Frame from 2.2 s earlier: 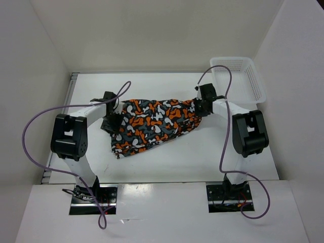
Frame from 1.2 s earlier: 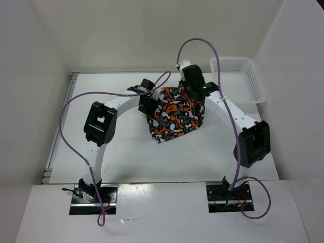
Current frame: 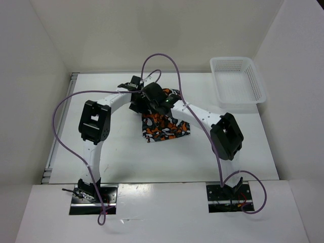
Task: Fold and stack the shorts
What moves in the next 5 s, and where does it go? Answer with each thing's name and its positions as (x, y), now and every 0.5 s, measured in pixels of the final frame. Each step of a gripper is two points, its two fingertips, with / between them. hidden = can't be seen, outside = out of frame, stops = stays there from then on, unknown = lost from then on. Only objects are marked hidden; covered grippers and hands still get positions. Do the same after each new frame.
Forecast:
robot's left gripper: (139, 112)/(146, 115) (131, 113)/(139, 115) (130, 112)/(139, 115) (129, 110)/(138, 112) (123, 110)/(132, 113) (118, 113)/(127, 114) (113, 110)/(122, 110) (112, 111)/(121, 111) (114, 111)/(123, 111) (136, 112)/(143, 114) (142, 121)/(149, 124)
robot's right gripper: (154, 106)/(154, 106) (153, 108)/(154, 108) (142, 117)/(147, 112) (148, 129)/(149, 126) (148, 131)/(149, 127) (138, 115)/(141, 108) (143, 129)/(145, 124) (146, 127)/(146, 127) (144, 128)/(145, 123) (157, 121)/(159, 116) (158, 121)/(160, 116)

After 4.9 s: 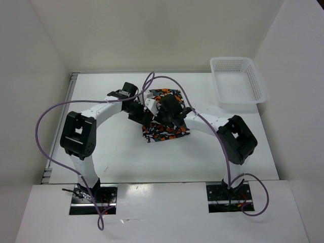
orange camouflage shorts: (164, 115) (164, 115) (164, 116) (162, 118) (162, 118) (161, 118) (161, 121) (162, 125) (162, 125) (162, 125) (157, 120)
robot's left gripper: (141, 123)/(149, 126) (142, 121)/(146, 123) (144, 127)/(144, 127) (142, 128)/(142, 128) (142, 129)/(142, 129) (142, 129)/(142, 129) (142, 129)/(142, 130) (138, 128)/(142, 129) (130, 118)/(135, 119) (148, 125)/(152, 127) (143, 132)/(147, 134)
robot's right gripper: (158, 121)/(160, 116) (158, 125)/(161, 118) (156, 124)/(159, 118) (157, 127)/(160, 120) (155, 128)/(158, 119) (157, 119)/(157, 119) (154, 120)/(154, 120) (156, 138)/(156, 133) (154, 134)/(154, 131) (171, 137)/(171, 137) (174, 137)/(174, 137)

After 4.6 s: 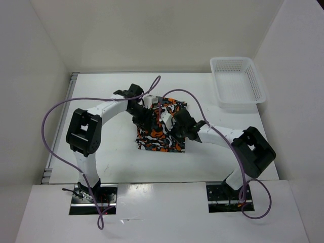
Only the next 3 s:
orange camouflage shorts: (162, 125) (156, 119) (149, 113) stops
robot's left gripper: (147, 129)/(151, 131) (143, 131)/(146, 133) (134, 121)/(139, 122) (128, 96)/(140, 99) (79, 88)/(96, 88) (76, 99)/(93, 97) (76, 98)/(93, 97)
robot's right gripper: (172, 139)/(172, 139) (174, 135)/(174, 135) (174, 110)/(174, 110) (176, 96)/(179, 93) (201, 90)/(212, 82) (209, 99)/(221, 91) (208, 102)/(221, 93)

